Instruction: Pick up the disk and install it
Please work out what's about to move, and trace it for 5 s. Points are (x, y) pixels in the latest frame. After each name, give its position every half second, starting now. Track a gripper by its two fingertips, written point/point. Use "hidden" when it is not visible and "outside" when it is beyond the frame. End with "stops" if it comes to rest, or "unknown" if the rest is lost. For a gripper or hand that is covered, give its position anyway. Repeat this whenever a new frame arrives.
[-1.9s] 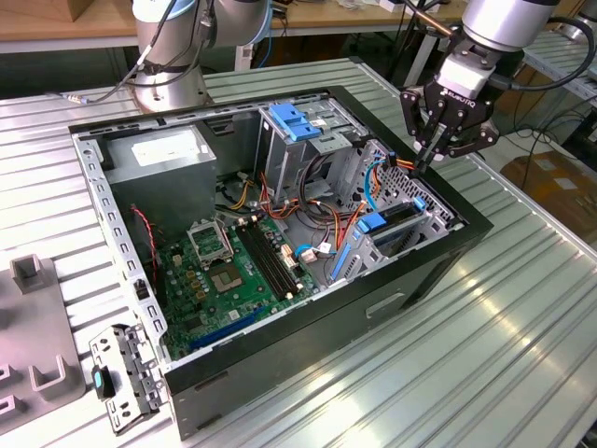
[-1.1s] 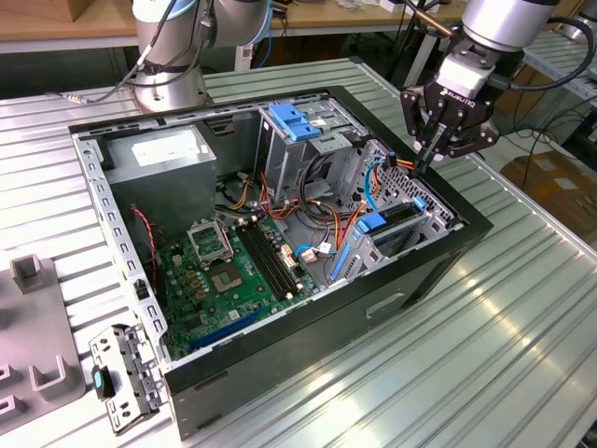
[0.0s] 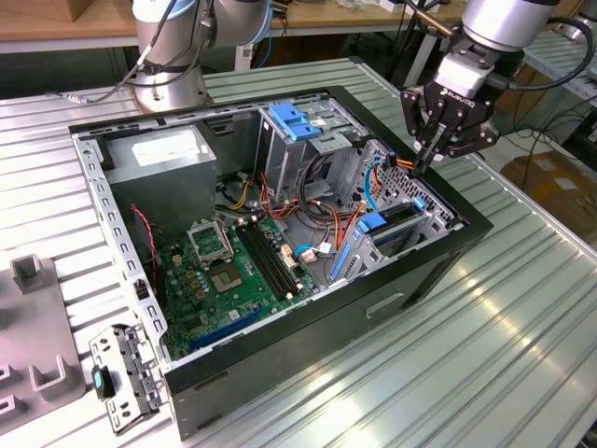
black power connector with coloured wires: (418, 169) (418, 169) (418, 169) (418, 169) (418, 169) (415, 170) (413, 171) (412, 172) (410, 174) (408, 178) (406, 181)
gripper: (419, 164)/(423, 167) (419, 164)/(423, 167) (419, 164)/(423, 167) (419, 164)/(423, 167) (419, 164)/(423, 167) (417, 165)/(421, 167) (415, 166)/(419, 168) (415, 167)/(419, 169) (411, 169)/(415, 171) (406, 171)/(410, 174) (406, 176)/(410, 179)

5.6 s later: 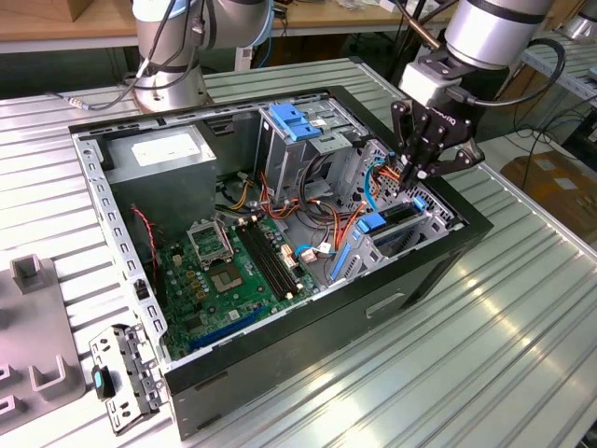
black power connector with coloured wires: (403, 185) (402, 189) (402, 192) (403, 194) (402, 194) (402, 195) (403, 197) stops
gripper: (407, 180)/(411, 183) (406, 183)/(410, 186) (407, 188)/(410, 191) (407, 189)/(410, 192) (406, 189)/(409, 192) (404, 191)/(408, 194) (406, 192)/(409, 196) stops

